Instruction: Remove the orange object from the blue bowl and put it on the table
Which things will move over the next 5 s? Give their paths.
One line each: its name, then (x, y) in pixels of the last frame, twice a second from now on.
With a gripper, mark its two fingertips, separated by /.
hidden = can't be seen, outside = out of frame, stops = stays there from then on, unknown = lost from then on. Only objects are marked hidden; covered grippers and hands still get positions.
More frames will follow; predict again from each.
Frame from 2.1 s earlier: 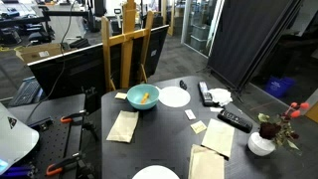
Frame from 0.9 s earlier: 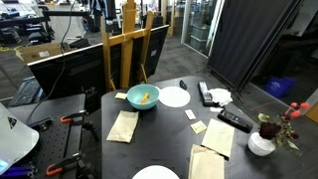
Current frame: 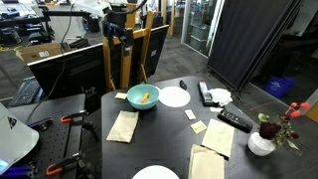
gripper: (127, 55)/(113, 49) (127, 57)/(113, 51) (133, 63)/(118, 58) (140, 72)/(123, 68) (144, 83)/(128, 80) (146, 90)/(130, 87) (147, 93)/(132, 90) (147, 96)/(131, 93) (148, 99)/(132, 96) (148, 101)/(133, 98) (145, 102)/(138, 100)

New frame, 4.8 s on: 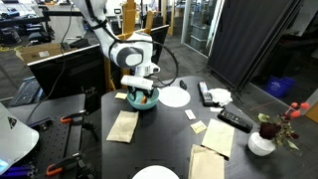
orange marker: (144, 99) (141, 100) (141, 97) (143, 88) (144, 79) (145, 75) (143, 87) (143, 99) (145, 112) (145, 127) (144, 141)
gripper: (146, 102)/(136, 99) (143, 101)/(140, 101) (144, 98)/(141, 98) (144, 84)/(141, 84) (145, 75)/(142, 74) (149, 76)/(146, 75) (147, 89)/(144, 87) (146, 102)/(144, 99) (147, 115)/(145, 112) (150, 132)/(148, 129) (147, 144)/(145, 140)

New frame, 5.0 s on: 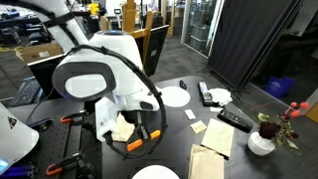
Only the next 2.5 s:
orange marker: (144, 141) (144, 146) (146, 151) (146, 152) stops
gripper: (147, 144)/(145, 140) (146, 150)/(144, 146) (148, 153)/(146, 148) (154, 151)/(147, 137) (161, 131)/(151, 116) (158, 107)/(147, 95)

